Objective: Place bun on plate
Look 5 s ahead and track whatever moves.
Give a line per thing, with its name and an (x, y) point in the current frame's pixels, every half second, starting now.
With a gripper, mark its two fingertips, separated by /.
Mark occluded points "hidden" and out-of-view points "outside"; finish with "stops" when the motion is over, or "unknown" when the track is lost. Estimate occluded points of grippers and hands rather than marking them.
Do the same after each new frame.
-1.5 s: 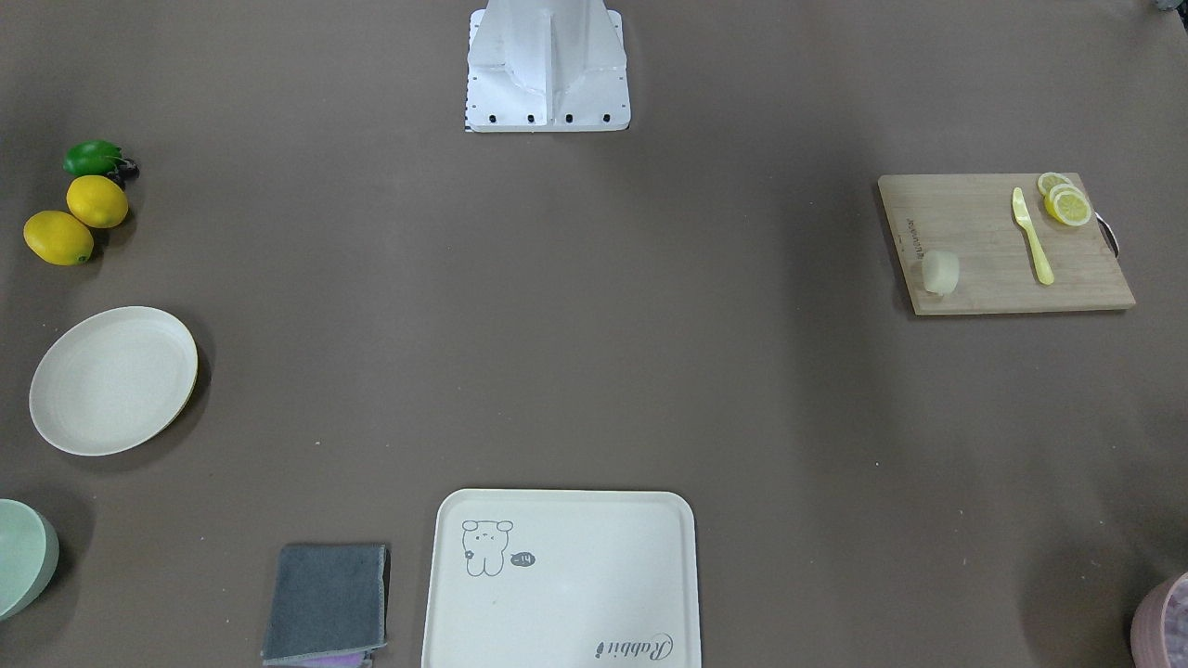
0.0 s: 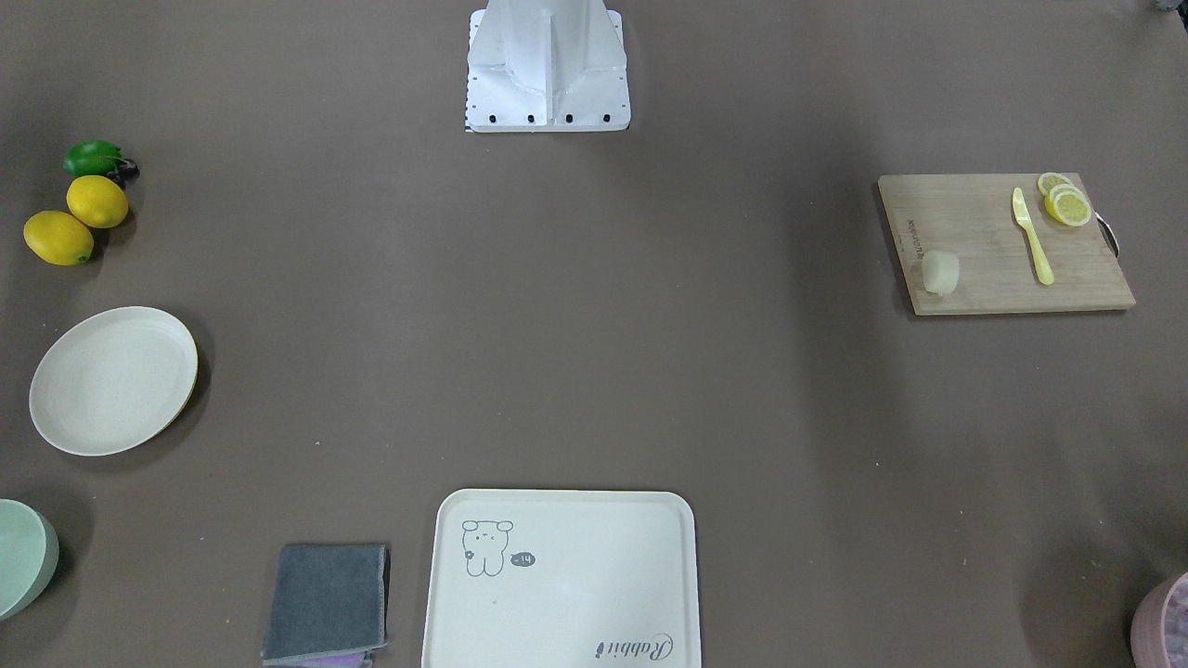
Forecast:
round white plate: (113, 380) (113, 380) (113, 380) (113, 380) (113, 380) (113, 380) (113, 380) (119, 378) (138, 370) (228, 357) (318, 343)
robot's right gripper: outside outside outside outside outside (36, 360)/outside (80, 373)/(10, 383) (86, 373)/(33, 379) (68, 379)/(62, 380) (78, 372)/(75, 373) (177, 351)/(174, 351)

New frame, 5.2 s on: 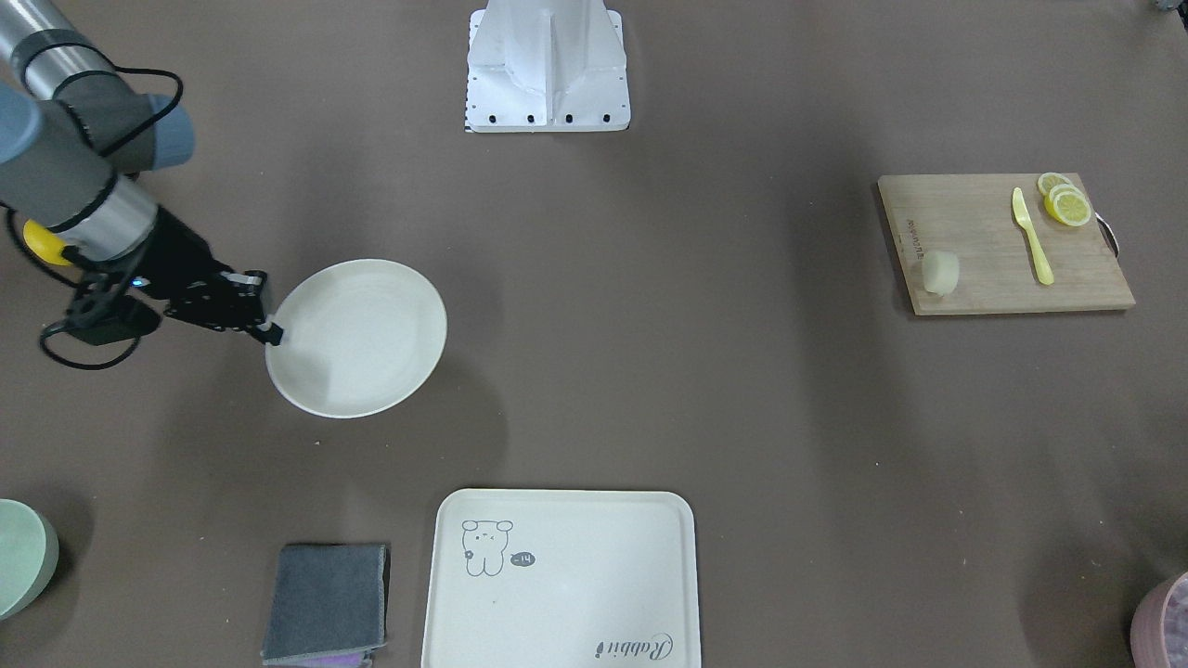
round white plate: (356, 338) (441, 329) (525, 321) (565, 316) stops
small pale bun: (941, 273) (941, 273) (941, 273) (941, 273) (941, 273) (941, 273) (941, 273) (941, 273) (940, 273) (939, 273) (866, 276)
robot's left gripper: outside outside outside outside/(1163, 252) (1099, 230)/(1043, 225) (1026, 238)/(969, 232) (984, 249)/(925, 242) (973, 268)/(914, 255) (958, 275)/(918, 266) (943, 272)/(928, 269) (927, 293)/(912, 289)
robot's right gripper: (276, 340)/(273, 341) (441, 315)/(438, 315) (492, 310)/(489, 310) (501, 308)/(498, 308) (502, 306)/(499, 306) (514, 308)/(481, 308) (507, 311)/(444, 309) (484, 322)/(420, 318) (462, 326)/(399, 321) (420, 335)/(357, 327) (264, 337)/(188, 330)

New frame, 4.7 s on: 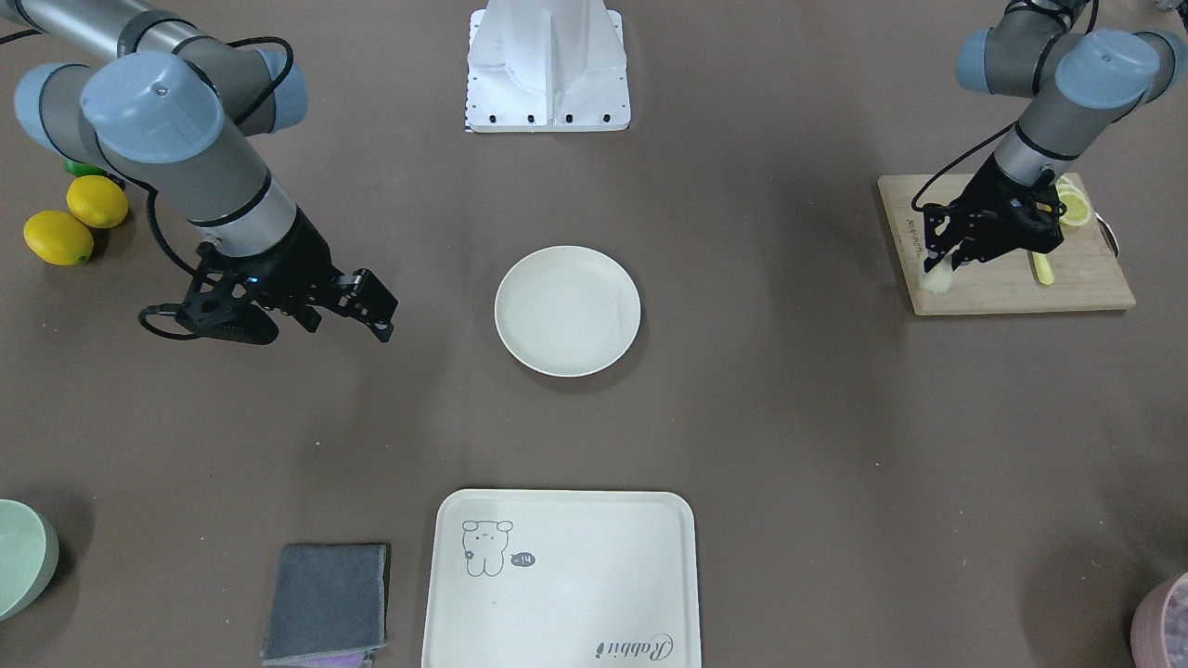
small pale bun: (939, 273) (832, 278) (724, 284) (616, 289) (579, 296) (555, 301) stops
robot's left gripper: (942, 273)/(928, 269) (907, 307)/(892, 303) (760, 314)/(743, 311) (623, 288)/(606, 286) (568, 299)/(552, 297) (567, 299)/(550, 298) (582, 303)/(556, 301) (610, 306)/(546, 299) (759, 354)/(684, 345) (995, 364)/(917, 362) (1165, 340)/(1092, 351)
robot's right gripper: (387, 336)/(321, 327) (193, 333)/(112, 329) (5, 296)/outside outside outside outside outside outside outside outside outside

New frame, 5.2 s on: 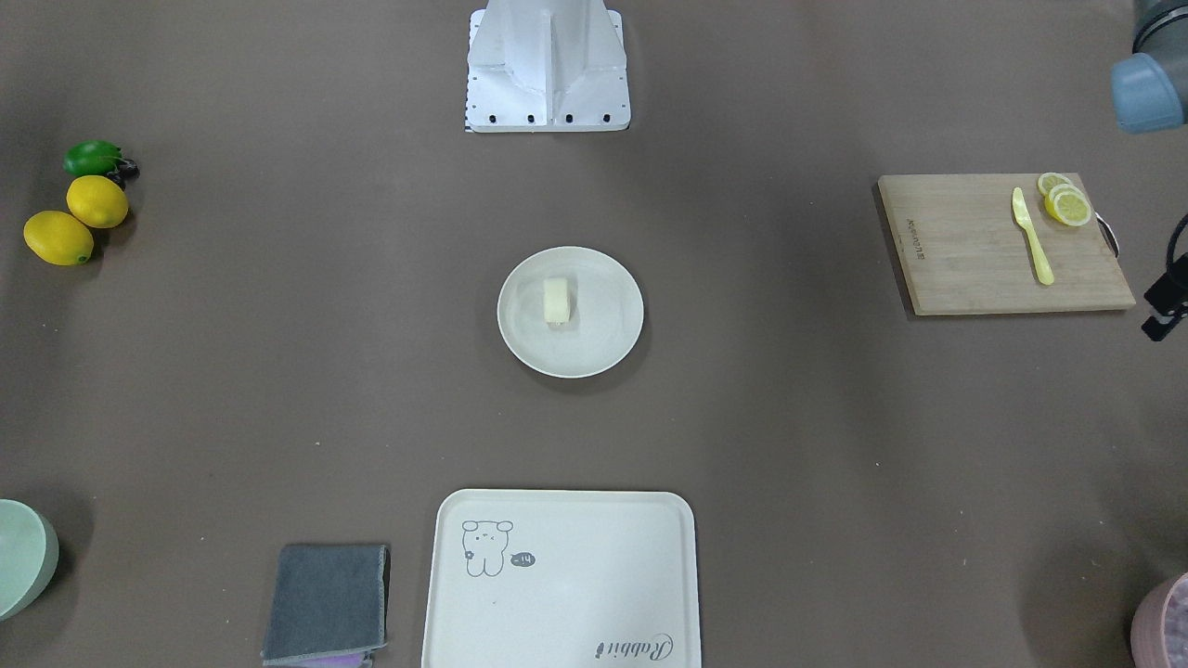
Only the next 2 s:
robot's left gripper: outside/(1149, 336) outside outside stops

